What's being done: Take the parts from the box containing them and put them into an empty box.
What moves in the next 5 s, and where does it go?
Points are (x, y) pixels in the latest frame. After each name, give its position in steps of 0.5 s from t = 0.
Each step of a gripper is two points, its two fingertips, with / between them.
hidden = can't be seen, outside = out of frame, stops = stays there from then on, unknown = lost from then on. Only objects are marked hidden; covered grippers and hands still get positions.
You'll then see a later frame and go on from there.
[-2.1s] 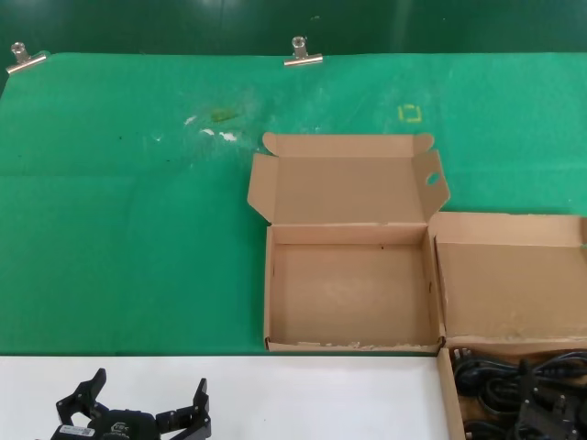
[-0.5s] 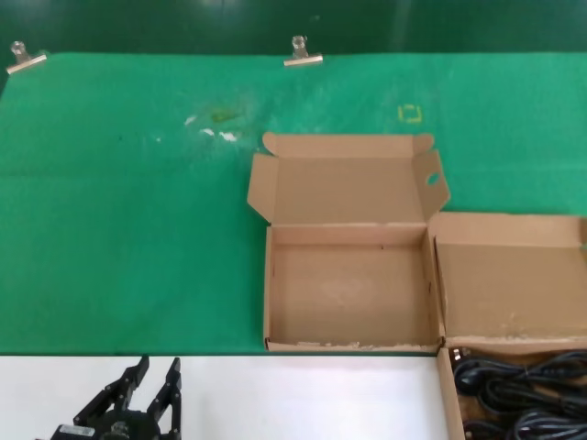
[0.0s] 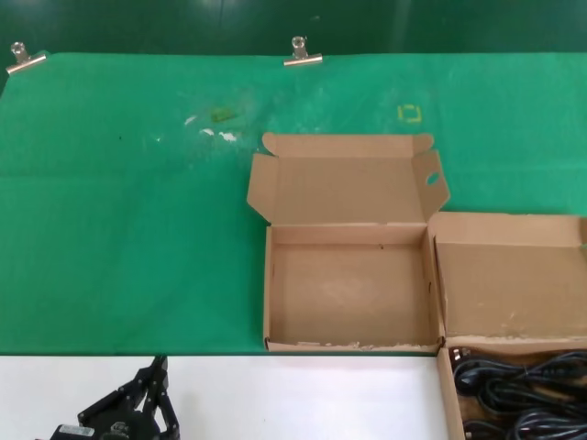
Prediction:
right gripper: outside (571, 438)/(565, 378) (550, 438)/(539, 400) (547, 438)/(537, 414) (545, 438)/(534, 410) (541, 438)/(525, 395) (550, 438)/(539, 407) (555, 438)/(545, 398) (560, 438)/(550, 387) (559, 438)/(551, 396) (553, 437)/(549, 411)

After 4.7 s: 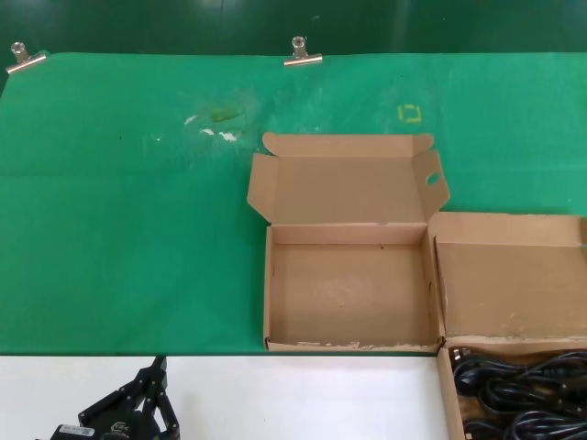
coiled black power cable: (569, 427) (563, 426) (486, 369) (410, 317) (349, 296) (334, 308) stops
left gripper: (159, 357)/(164, 357) (159, 357)/(164, 357) (159, 357)/(164, 357) (159, 357)/(164, 357) (160, 357)/(165, 357) (160, 357)/(165, 357) (153, 357)/(170, 358) (135, 359)/(181, 363) (112, 367)/(191, 373) (98, 374)/(194, 382) (92, 380)/(193, 388)
right gripper: (558, 438)/(550, 403) (550, 434)/(548, 416) (476, 377)/(477, 360) (403, 326)/(405, 309) (349, 300)/(346, 278) (360, 300)/(347, 243) (356, 316)/(352, 226) (336, 324)/(358, 220) (337, 319)/(392, 223) (377, 317)/(459, 246) (445, 333)/(539, 290)

